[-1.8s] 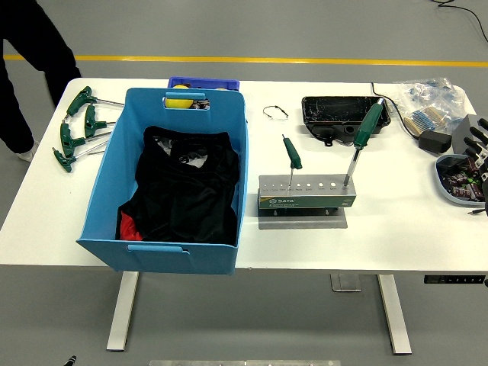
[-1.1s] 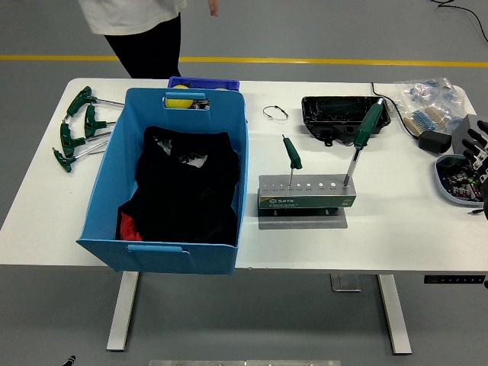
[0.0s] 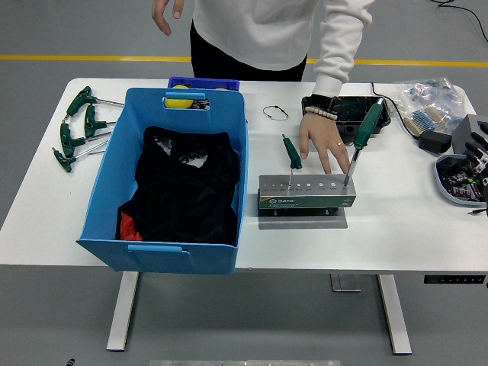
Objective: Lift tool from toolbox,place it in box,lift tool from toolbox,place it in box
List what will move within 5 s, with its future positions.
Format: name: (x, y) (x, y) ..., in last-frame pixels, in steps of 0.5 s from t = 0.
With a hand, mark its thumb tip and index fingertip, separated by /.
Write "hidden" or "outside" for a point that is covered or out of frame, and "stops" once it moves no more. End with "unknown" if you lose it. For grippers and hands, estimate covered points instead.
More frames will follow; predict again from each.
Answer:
large green T-handle hex key: (364, 137) (367, 139) (367, 142) (367, 146) (368, 146) (368, 146) (368, 146) (368, 146) (368, 146) (367, 145) (368, 137)
right robot hand: (486, 281)/(479, 122) (478, 178)/(481, 106) (434, 119)/(447, 77) (368, 134)/(380, 60) (352, 151)/(352, 90) (346, 156)/(348, 114) (347, 159)/(359, 129) (346, 160)/(363, 134) (344, 158)/(364, 134) (341, 151)/(363, 130) (341, 140)/(366, 120)
human hand on the left: (177, 18)/(169, 34) (172, 21)/(167, 32) (170, 23)/(168, 30) (173, 24)/(172, 30) (175, 26)/(176, 32) (179, 28)/(180, 33) (181, 28)/(182, 34) (182, 29)/(183, 35) stops
human hand on the right: (303, 157)/(329, 173) (310, 169)/(333, 179) (314, 175)/(335, 183) (313, 175)/(332, 182) stops

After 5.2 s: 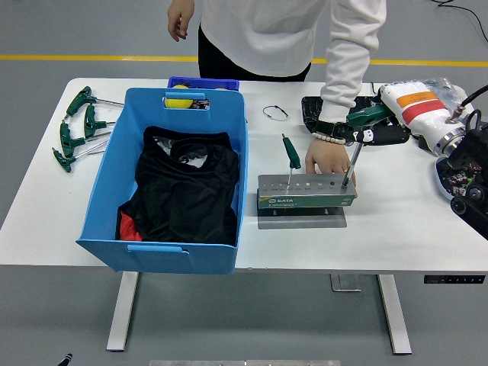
large green T-handle hex key: (369, 133) (367, 117) (365, 87) (297, 55) (189, 124) (190, 151) (186, 193) (190, 213) stops
small green T-handle hex key: (291, 158) (280, 157) (279, 158) (280, 158) (291, 157) (291, 158) (291, 158) (292, 158) (294, 160) stops
metal SATA tool rack: (305, 200) (295, 197) (295, 197) (296, 197) (304, 198) stops
right robot hand: (342, 136)/(367, 116) (342, 116)/(373, 95) (347, 84)/(377, 67) (274, 57)/(307, 32) (184, 135)/(191, 99) (185, 159)/(183, 133) (189, 170)/(177, 137) (205, 169)/(190, 127) (244, 163)/(243, 134) (263, 176)/(273, 154) (278, 187)/(285, 160)
human hand on the left: (183, 34)/(185, 39) (181, 34)/(182, 40) (181, 34)/(182, 40) (182, 34)/(183, 40) (184, 33)/(185, 38) (184, 31)/(185, 37) (186, 33)/(187, 38) (193, 34)/(192, 39) (196, 37)/(196, 42) stops
human hand on the right: (310, 175)/(329, 181) (303, 162)/(318, 172) (300, 161)/(316, 172) (300, 162)/(308, 173) (285, 163)/(294, 175) (278, 170)/(290, 177) (277, 171)/(290, 178) (275, 170)/(287, 178) stops

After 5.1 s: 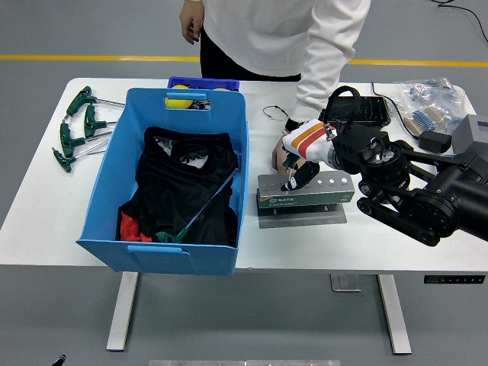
small green T-handle hex key: (294, 162) (290, 163) (289, 163) (289, 163) (289, 163) (291, 163) (292, 163) (292, 162) (278, 155) (273, 135) (210, 110)
metal SATA tool rack: (304, 198) (304, 201) (304, 201) (305, 200) (306, 200) (306, 199) (306, 198) (307, 198) (291, 200) (292, 199) (298, 197)
right robot hand: (281, 189)/(287, 162) (275, 191)/(284, 165) (273, 193)/(283, 166) (274, 195)/(285, 168) (272, 196)/(282, 169) (276, 197)/(288, 169) (277, 197)/(290, 169) (278, 195)/(291, 169) (255, 170)/(272, 150) (247, 146)/(269, 126) (183, 124)/(207, 96)
human hand on the right: (274, 169)/(285, 178) (276, 172)/(286, 180) (276, 171)/(286, 179) (276, 171)/(287, 179) (278, 170)/(288, 178) (278, 170)/(288, 178) (278, 169)/(288, 177) (278, 169)/(289, 177) (271, 165)/(285, 177) (274, 166)/(281, 176) (284, 164)/(290, 174)

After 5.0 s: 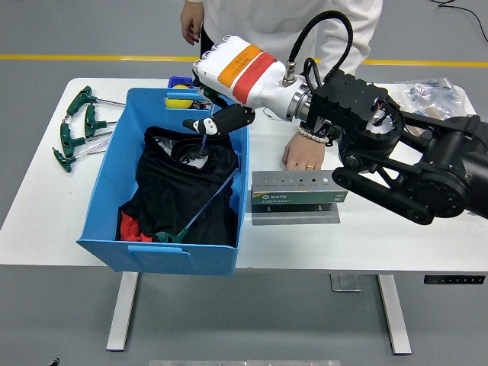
small green T-handle hex key: (210, 110) (179, 179) (175, 194) (186, 228) stops
right robot hand: (183, 124)/(207, 96) (157, 197)/(169, 172) (171, 223)/(165, 184) (174, 206)/(158, 145) (239, 152)/(240, 94) (383, 110)/(393, 76) (462, 188)/(468, 140) (482, 232)/(469, 149) (485, 273)/(477, 119) (477, 262)/(467, 104) (474, 260)/(462, 101)
left robot hand: (57, 359)/(30, 364) (59, 358)/(32, 364) (59, 358)/(32, 364) (61, 358)/(34, 364) (63, 357)/(35, 364) (64, 360)/(36, 364) (66, 364)/(38, 364) (68, 361)/(40, 364) (70, 357)/(43, 364) (75, 352)/(47, 364) (75, 352)/(48, 364)
human hand on the left: (197, 37)/(197, 42) (184, 33)/(184, 38) (140, 11)/(135, 13) outside outside outside outside outside outside outside outside
human hand on the right: (284, 164)/(290, 174) (266, 120)/(277, 124) (234, 46)/(243, 50) (149, 45)/(156, 53) outside outside outside outside outside outside outside

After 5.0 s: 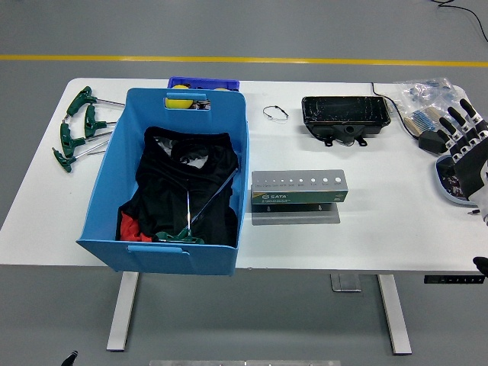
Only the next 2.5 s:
right robot hand: (474, 260)/(462, 101) (478, 263)/(466, 106) (478, 263)/(464, 107) (478, 263)/(464, 108) (480, 262)/(466, 107) (485, 258)/(479, 104)

